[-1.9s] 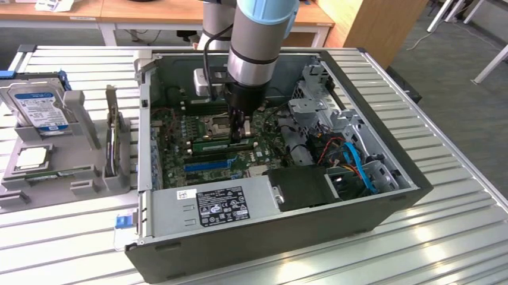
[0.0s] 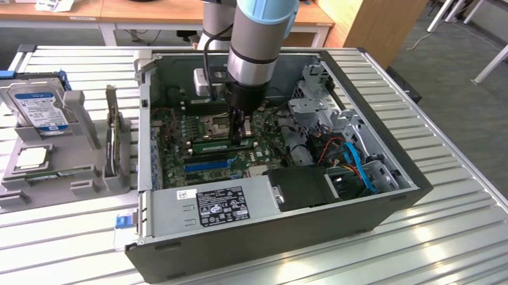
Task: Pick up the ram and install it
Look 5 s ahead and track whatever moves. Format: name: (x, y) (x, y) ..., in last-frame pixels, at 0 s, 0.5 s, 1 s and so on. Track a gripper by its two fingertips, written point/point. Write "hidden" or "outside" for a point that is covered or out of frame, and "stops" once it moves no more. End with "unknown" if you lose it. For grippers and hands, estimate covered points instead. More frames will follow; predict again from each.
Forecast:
black robot gripper: (236, 145)/(234, 139) (237, 140)/(235, 133) (237, 134)/(236, 128) (238, 128)/(237, 122) (240, 120)/(238, 113) (241, 113)/(239, 107) (242, 108)/(239, 102) (242, 105)/(240, 98) stops

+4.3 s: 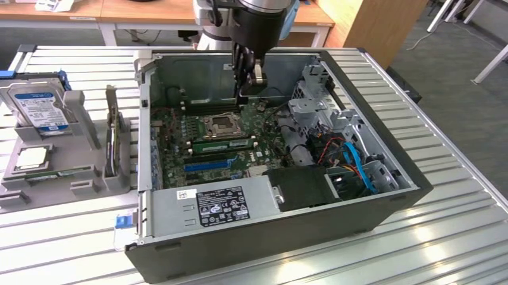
black robot gripper: (242, 105)/(240, 98) (242, 104)/(240, 99) (242, 103)/(241, 99) (242, 103)/(241, 99) (242, 102)/(241, 100) (251, 102)/(250, 99) (256, 104)/(255, 102) (259, 109)/(258, 107) (258, 112)/(257, 110) (257, 115)/(256, 113) (256, 119)/(255, 116)

